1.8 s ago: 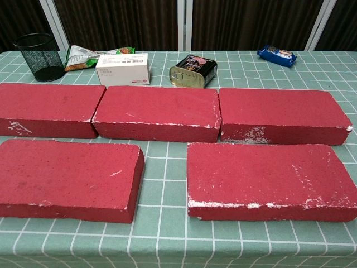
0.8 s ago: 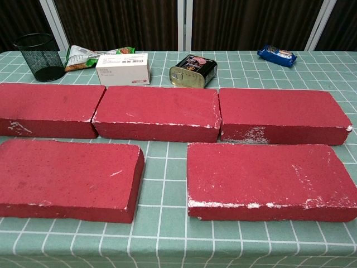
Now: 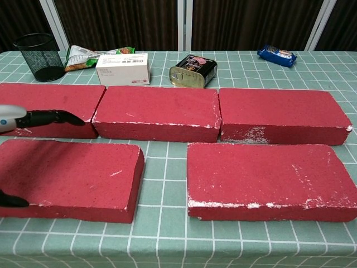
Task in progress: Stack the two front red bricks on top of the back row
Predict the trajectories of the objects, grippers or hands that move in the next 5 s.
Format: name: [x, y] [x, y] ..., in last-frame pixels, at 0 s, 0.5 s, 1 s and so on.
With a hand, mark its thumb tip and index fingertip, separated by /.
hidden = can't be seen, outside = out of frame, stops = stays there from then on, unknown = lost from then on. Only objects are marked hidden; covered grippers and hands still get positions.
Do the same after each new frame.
red brick with a small white scratch: [61, 180] [61, 180] [61, 179] [61, 179] [58, 157] [63, 108] [78, 87] [89, 92] [90, 95] stops
left robot hand: [28, 204]/[84, 123] [45, 210]/[97, 132] [52, 213]/[99, 138] [52, 213]/[98, 141] [47, 192]/[93, 118] [58, 137]/[95, 72] [80, 111]/[109, 56] [92, 113]/[120, 64] [93, 116]/[121, 69] stops

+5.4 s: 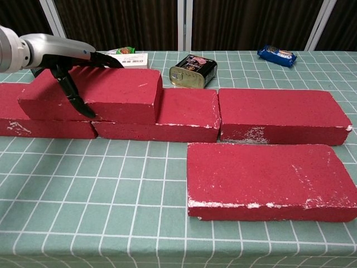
red brick with a chipped white edge: [271, 183] [271, 183] [271, 183] [271, 183] [271, 183] [271, 183] [271, 183] [270, 183] [270, 168] [266, 80] [242, 80]
left robot hand: [95, 116]/[124, 68] [94, 112]/[125, 64] [71, 98]/[103, 44] [35, 84]/[67, 20] outside outside outside outside outside outside outside
right robot hand: outside outside outside outside outside [345, 210]/[283, 126] [309, 215]/[255, 137] [296, 219]/[246, 141] [295, 206]/[248, 126] [288, 115]/[251, 41] [263, 106]/[229, 48]

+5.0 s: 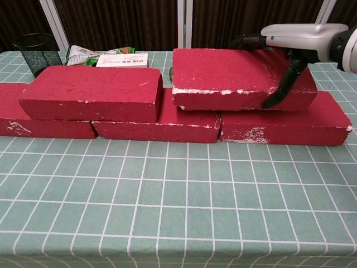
red brick with a chipped white edge: [242, 80] [233, 89] [233, 91] [229, 96] [227, 96] [225, 95] [223, 95] [221, 95] stops
right robot hand: [263, 106]/[229, 48] [254, 114]/[220, 58] [254, 114]/[219, 62] [250, 118]/[215, 69] [247, 118]/[214, 68] [246, 118]/[212, 69] [244, 118]/[211, 68] [242, 117]/[209, 68] [239, 119]/[206, 69] [238, 118]/[203, 68] [244, 109]/[209, 56]

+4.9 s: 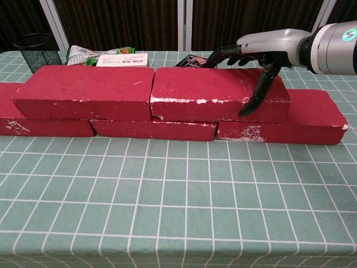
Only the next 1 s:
right robot hand: [239, 114]/[203, 67] [299, 89]/[281, 22] outside

